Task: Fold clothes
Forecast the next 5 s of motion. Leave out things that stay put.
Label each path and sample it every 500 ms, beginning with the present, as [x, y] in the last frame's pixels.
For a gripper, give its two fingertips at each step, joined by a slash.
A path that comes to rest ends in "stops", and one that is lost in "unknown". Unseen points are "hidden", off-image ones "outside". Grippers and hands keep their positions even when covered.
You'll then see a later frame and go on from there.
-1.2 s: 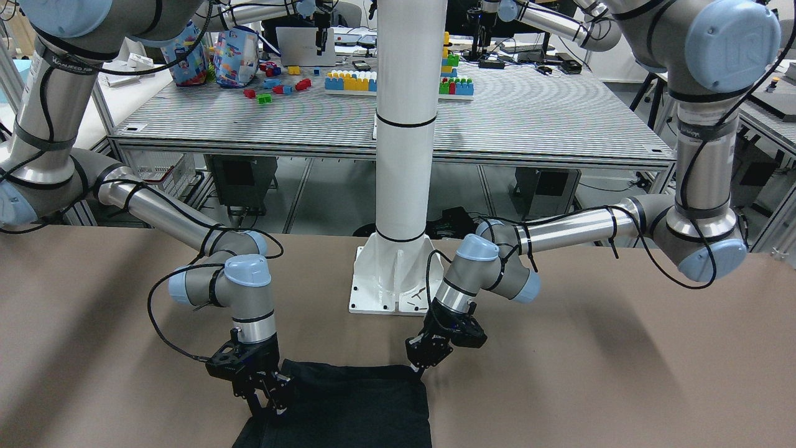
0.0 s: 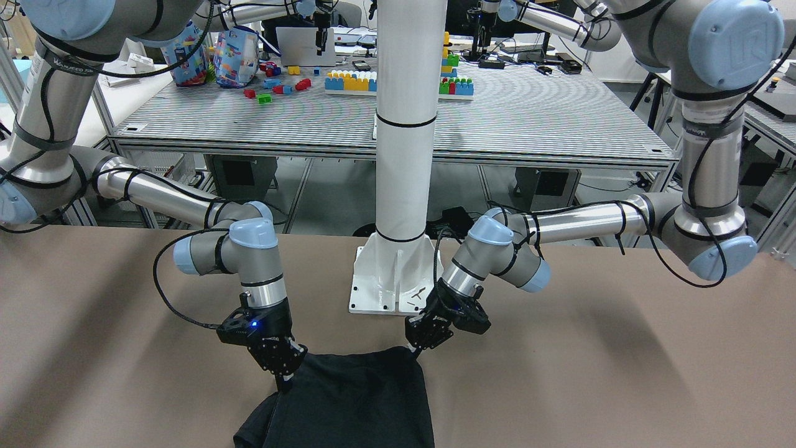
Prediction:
black garment: [340, 426] [342, 427] [344, 429] [321, 437] hidden hidden hidden hidden hidden hidden hidden
left gripper: [282, 388]/[287, 387] [276, 395]/[281, 393] [270, 401]/[275, 400] [259, 436]/[265, 435] outside outside outside outside outside outside outside
right gripper: [412, 355]/[417, 357] [417, 374]/[423, 377] [423, 394]/[429, 396] outside outside outside outside outside outside outside outside

